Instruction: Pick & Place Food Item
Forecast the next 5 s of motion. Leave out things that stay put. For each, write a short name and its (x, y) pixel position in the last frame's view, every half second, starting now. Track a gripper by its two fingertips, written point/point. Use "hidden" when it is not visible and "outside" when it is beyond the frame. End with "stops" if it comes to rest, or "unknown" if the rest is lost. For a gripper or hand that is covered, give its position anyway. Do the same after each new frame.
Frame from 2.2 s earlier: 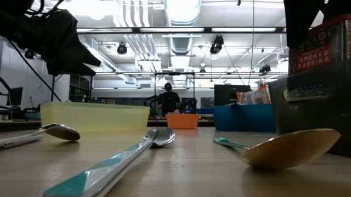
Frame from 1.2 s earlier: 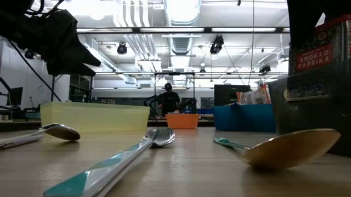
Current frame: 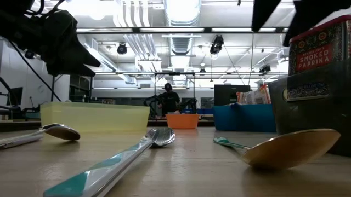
robot's left gripper: (95, 74)/(99, 64) (95, 74)/(99, 65) (95, 74)/(99, 65) (95, 74)/(99, 65) (95, 74)/(99, 65) (94, 75)/(98, 66) (93, 76)/(97, 68) (93, 77)/(96, 70) (92, 77)/(96, 70) (81, 87)/(85, 67) (75, 90)/(91, 65)
robot's right gripper: (258, 33)/(287, 47) (218, 30)/(236, 40) (191, 30)/(214, 49) (187, 42)/(213, 63) outside/(164, 24) outside/(190, 8) (231, 2)/(225, 26) (232, 6)/(226, 30) stops

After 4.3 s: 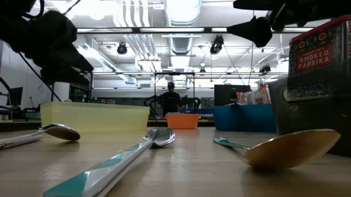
robot's left gripper: (89, 82)/(92, 70) (75, 90)/(90, 65) (78, 89)/(93, 65) (80, 80)/(96, 56) outside/(23, 71) outside outside outside outside outside outside

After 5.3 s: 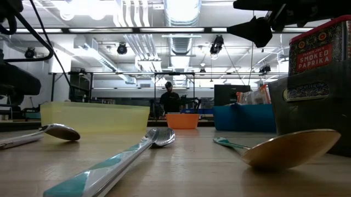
spoon with pale blue handle: hidden hidden (7, 98) (33, 80) (70, 78) hidden hidden hidden hidden hidden hidden
robot's left gripper: outside outside outside (44, 67)/(45, 67) (83, 75)/(83, 75) (90, 96)/(91, 96) (95, 119)/(96, 119) (98, 115)/(107, 116) (94, 111)/(108, 114) (66, 75)/(82, 75) outside/(17, 58)

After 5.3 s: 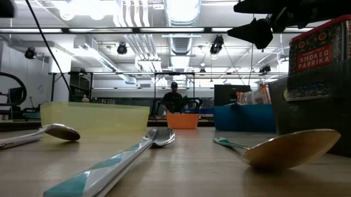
silver metal spoon: hidden hidden hidden hidden hidden (9, 131) (9, 131) (9, 131) (9, 131) (11, 125) (22, 99)
robot's left gripper: outside outside outside outside outside outside/(2, 139) outside outside outside outside outside

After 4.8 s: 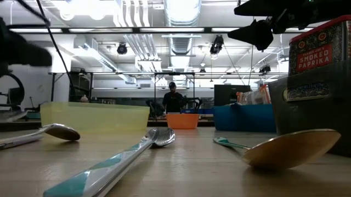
silver metal spoon: (12, 117) (36, 72) hidden hidden hidden hidden hidden hidden hidden hidden hidden
robot's left gripper: outside (41, 74)/(42, 74) (70, 73)/(71, 73) (95, 94)/(95, 94) (88, 116)/(89, 117) (92, 122)/(92, 122) (90, 122)/(96, 124) (89, 119)/(98, 122) (93, 93)/(103, 92) (66, 84)/(81, 81) (38, 103)/(61, 99)

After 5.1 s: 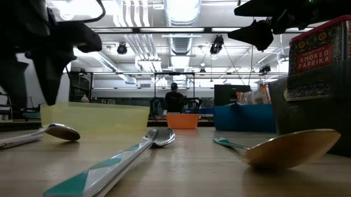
utensil with lavender-gray handle: (20, 142) (20, 142) (20, 142) (20, 142) (22, 142) (24, 125) (44, 100) (76, 76) (100, 61) (82, 101) hidden
robot's left gripper: (26, 107)/(52, 103) outside/(15, 117) outside/(9, 140) outside outside outside (43, 88)/(44, 87) (97, 61)/(98, 61) (96, 66)/(96, 66) (88, 101)/(88, 101) (83, 117)/(84, 117)

